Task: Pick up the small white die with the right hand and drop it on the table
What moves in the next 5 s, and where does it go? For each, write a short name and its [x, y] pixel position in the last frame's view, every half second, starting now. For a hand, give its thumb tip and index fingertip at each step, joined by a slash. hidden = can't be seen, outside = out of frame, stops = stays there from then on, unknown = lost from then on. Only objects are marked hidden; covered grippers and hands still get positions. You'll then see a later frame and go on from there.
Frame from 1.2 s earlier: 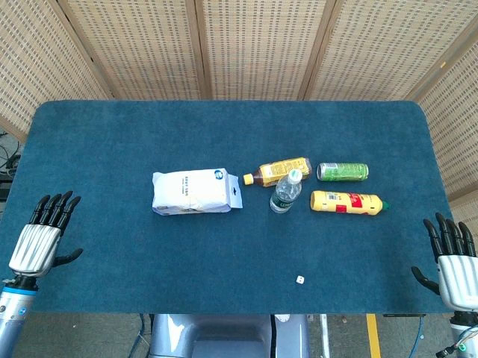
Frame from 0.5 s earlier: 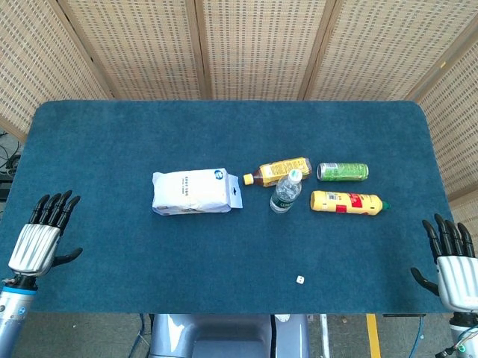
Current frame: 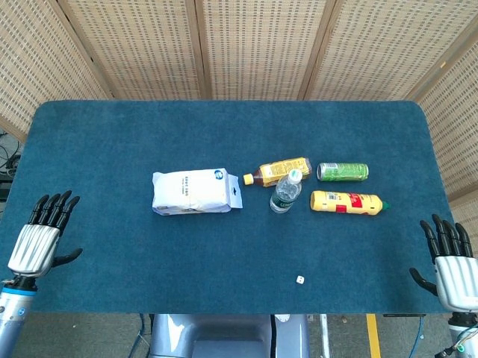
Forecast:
right robot hand: [411, 269]/[421, 222] [406, 274]/[413, 226] [390, 282]/[389, 239] [368, 295]/[358, 258] [352, 302]/[340, 272] [335, 300]/[323, 273] [318, 295]/[305, 270] [308, 292]/[296, 268] [304, 293]/[292, 270] [302, 290]/[290, 269] [302, 287]/[291, 268]

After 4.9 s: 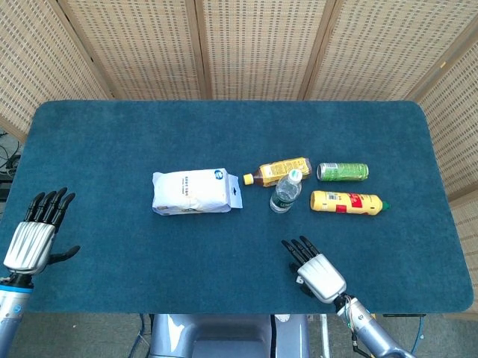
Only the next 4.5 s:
small white die: [300, 280] [300, 280] [300, 280] [300, 280] [300, 281] [303, 275] [320, 251] [333, 238] [343, 264] [361, 291]
right robot hand: [302, 287]/[291, 268] [302, 286]/[292, 268] [301, 286]/[292, 269] [301, 286]/[294, 271] [302, 286]/[297, 275] [304, 280]/[299, 269] [321, 257]/[318, 246] [337, 240]/[335, 226] [343, 242]/[340, 225] [347, 243]/[345, 226]

